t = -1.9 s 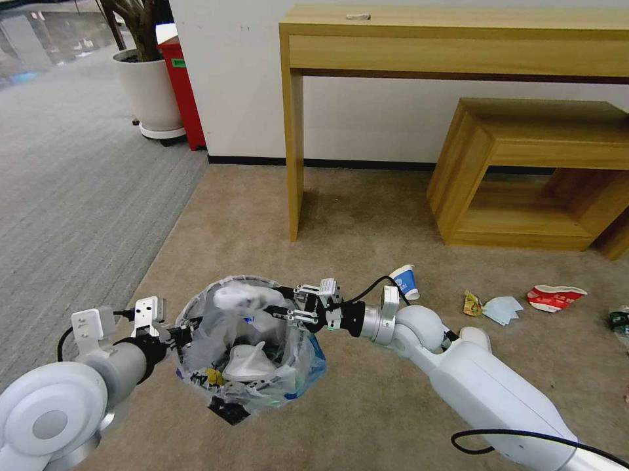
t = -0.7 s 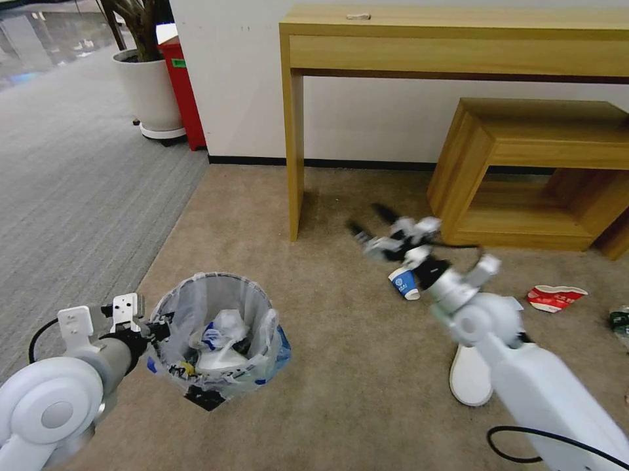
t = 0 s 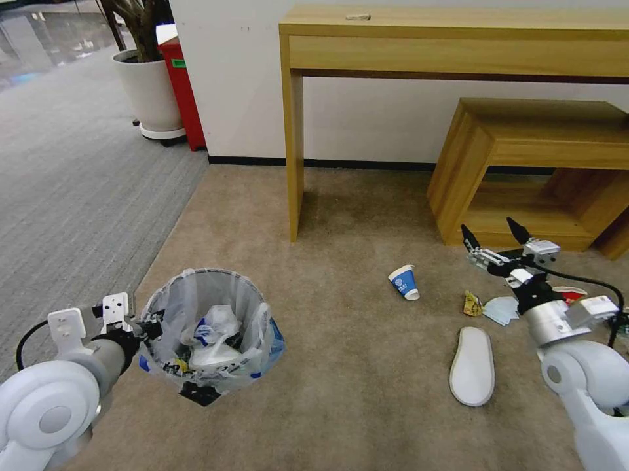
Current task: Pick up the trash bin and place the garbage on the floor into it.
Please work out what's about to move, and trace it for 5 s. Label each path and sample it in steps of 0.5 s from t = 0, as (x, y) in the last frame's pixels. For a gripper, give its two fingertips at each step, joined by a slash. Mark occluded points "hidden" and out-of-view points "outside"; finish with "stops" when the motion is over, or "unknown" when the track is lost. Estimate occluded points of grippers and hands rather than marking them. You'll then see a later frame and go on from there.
white slipper: (472, 367) (472, 367) (461, 361) (435, 347) (408, 337) (382, 327) (380, 341) (382, 352) stops
blue and white paper cup: (404, 283) (404, 283) (393, 280) (365, 275) (337, 272) (308, 269) (303, 281) (303, 289) stops
robot's right gripper: (508, 220)/(463, 227) (560, 228)/(506, 231) (553, 233)/(500, 235) (558, 236)/(504, 236) (556, 238)/(502, 237) (553, 238)/(500, 237) (548, 241)/(497, 239) (539, 244)/(489, 243) (463, 307)/(426, 304) (411, 344)/(384, 337) (395, 354)/(369, 345)

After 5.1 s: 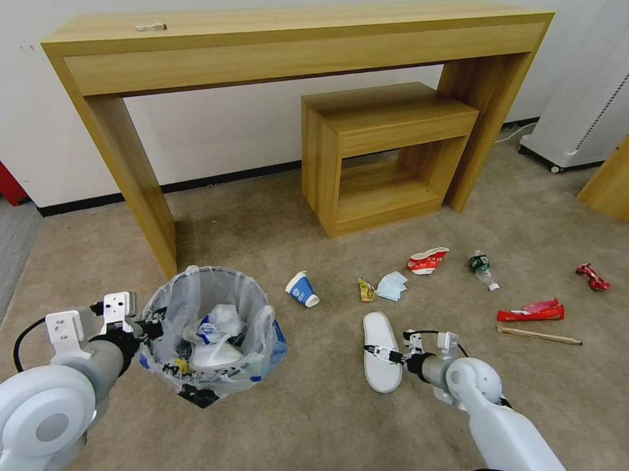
trash bin with plastic liner: (212, 335) (212, 334) (212, 334) (210, 334) (210, 334) (210, 333) (215, 339) (237, 357) (278, 381) (285, 386) (280, 382)
crumpled white plastic bag: (219, 324) (219, 324) (219, 324) (217, 323) (217, 323) (217, 322) (223, 328) (244, 347) (290, 369) stops
white slipper: (382, 353) (382, 353) (382, 353) (382, 353) (379, 351) (381, 348) (386, 304) (374, 239) (328, 236) (286, 286) (283, 285)
robot's left gripper: (164, 312)/(165, 311) (164, 311)/(165, 311) (165, 311)/(165, 311) (163, 310)/(164, 310) (163, 310)/(164, 310) (164, 310)/(164, 309) (165, 310)/(166, 310) (187, 329)/(187, 328) (230, 350)/(231, 349) (240, 348)/(240, 348) (233, 346)/(234, 345)
robot's right gripper: (392, 355)/(366, 346) (396, 350)/(370, 344) (414, 352)/(387, 346) (398, 360)/(371, 356) (390, 362)/(373, 360) (387, 358)/(385, 357) (393, 335)/(393, 335) (382, 262)/(382, 263) (337, 283)/(337, 283) (306, 325)/(306, 326) (311, 326)/(311, 327)

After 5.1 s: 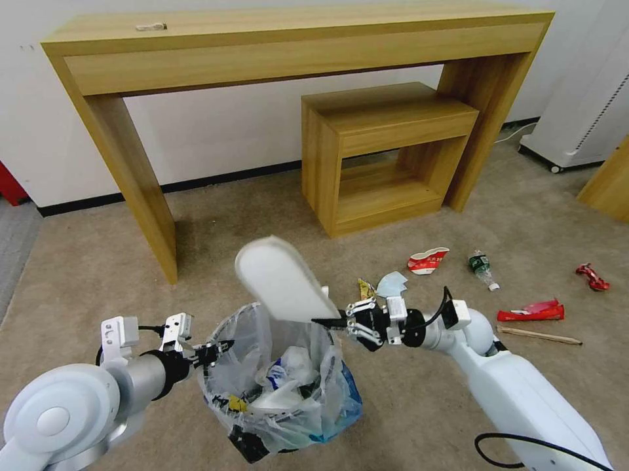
trash bin with plastic liner: (278, 381) (277, 380) (280, 382) (281, 381) (276, 374) (265, 366) (231, 349) (216, 344) (201, 339) (197, 336) (195, 333)
white slipper: (285, 283) (285, 263) (269, 274) (265, 280) (278, 340) (265, 333) (231, 320) (215, 316) (200, 312) (196, 309) (194, 306)
blue and white paper cup: hidden hidden hidden (303, 289) (303, 289) (303, 289) (303, 290) (302, 291) (302, 293) (301, 310) (301, 323)
robot's left gripper: (231, 345)/(232, 345) (229, 347)/(230, 347) (233, 347)/(234, 347) (233, 345)/(234, 345) (229, 342)/(230, 342) (221, 335)/(221, 335) (177, 323)/(178, 323) (150, 319)/(150, 319) (149, 318)/(150, 318) (149, 317)/(150, 317) (145, 312)/(145, 311)
robot's right gripper: (315, 320)/(315, 321) (314, 306)/(314, 307) (296, 318)/(296, 319) (291, 322)/(291, 323) (295, 307)/(295, 338) (314, 285)/(315, 340) (402, 207)/(372, 225) (452, 232)/(415, 242) (450, 239)/(413, 250) (444, 239)/(408, 250) (444, 239)/(408, 250)

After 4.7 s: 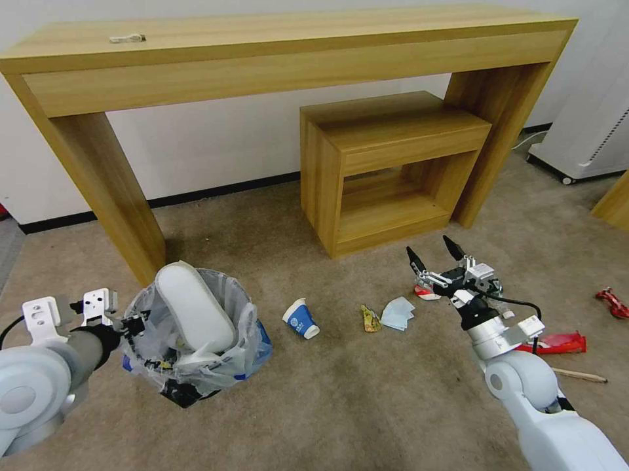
trash bin with plastic liner: (197, 335) (194, 331) (192, 328) (189, 325) (187, 322) (185, 319) (181, 317) (181, 316) (183, 318) stops
white slipper: (196, 308) (193, 305) (191, 301) (189, 298) (187, 295) (185, 292) (179, 291) (180, 290) (181, 290) stops
blue and white paper cup: (301, 319) (301, 326) (301, 333) (301, 339) stops
robot's left gripper: (147, 314)/(148, 314) (144, 310)/(145, 309) (144, 308)/(145, 308) (141, 305)/(142, 304) (135, 301)/(136, 300) (136, 299)/(136, 298) (129, 298)/(130, 298) (131, 297)/(132, 297) (131, 298)/(132, 298) (134, 301)/(135, 301) (136, 301)/(136, 301)
robot's right gripper: (445, 238)/(408, 250) (443, 238)/(407, 250) (443, 241)/(407, 252) (410, 268)/(378, 282) (357, 312)/(329, 328) (338, 330)/(311, 343) (320, 321)/(292, 333) (323, 328)/(295, 341) (325, 328)/(299, 340) (316, 333)/(302, 340) (314, 340)/(313, 340)

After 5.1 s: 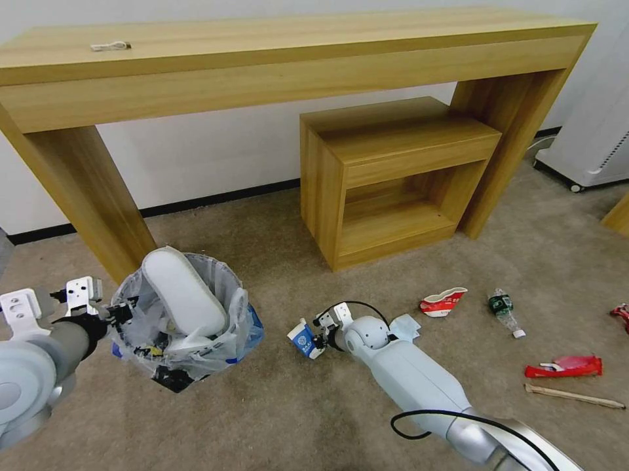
trash bin with plastic liner: (187, 320) (196, 326) (205, 331) (221, 337) (247, 342) (251, 340) (249, 335) (245, 334) stops
white slipper: (185, 293) (195, 298) (206, 303) (222, 308) (245, 311) (248, 311) (247, 310) (243, 311) stops
blue and white paper cup: (306, 339) (317, 278) (328, 217) (315, 198) (268, 242) (263, 250) (268, 249) (267, 261) (265, 274) (262, 296) (257, 333)
robot's left gripper: (136, 301)/(136, 301) (139, 303)/(140, 303) (153, 309)/(154, 309) (183, 308)/(184, 308) (213, 301)/(214, 301) (211, 301)/(212, 301) (206, 303)/(207, 303) (204, 304)/(205, 304) stops
robot's right gripper: (313, 339)/(313, 339) (318, 298)/(318, 299) (351, 220)/(351, 220) (323, 203)/(323, 204) (279, 258)/(279, 258) (274, 285)/(274, 285) (275, 261)/(275, 262) (271, 262)/(271, 262) (268, 297)/(268, 298) (268, 298)/(268, 306) (275, 283)/(271, 316)

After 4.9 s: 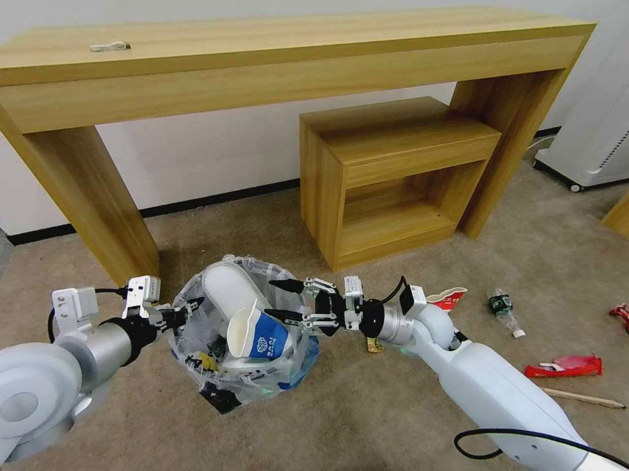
trash bin with plastic liner: (243, 332) (237, 331) (211, 333) (207, 331) (203, 331) (204, 331) (203, 330) (202, 329) (201, 328) stops
white slipper: (244, 307) (238, 307) (211, 311) (206, 310) (202, 310) (203, 310) (202, 310) (201, 309) (200, 307) stops
blue and white paper cup: (258, 334) (253, 332) (229, 333) (223, 331) (219, 331) (220, 331) (220, 330) (218, 329) stops
robot's left gripper: (201, 302)/(202, 302) (193, 302)/(193, 302) (168, 307)/(169, 307) (160, 307)/(161, 307) (162, 306)/(162, 305) (162, 305)/(163, 305) (163, 305)/(163, 305) (160, 304)/(160, 304) (159, 303)/(159, 303) (154, 303)/(155, 303) (153, 303)/(154, 303)
robot's right gripper: (274, 285)/(270, 313) (303, 249)/(291, 291) (449, 191)/(408, 201) (508, 211)/(460, 216) (502, 215)/(455, 221) (499, 214)/(453, 221) (499, 214)/(453, 221) (495, 215)/(449, 222) (495, 214)/(449, 222) (484, 219)/(440, 228) (404, 287)/(373, 295)

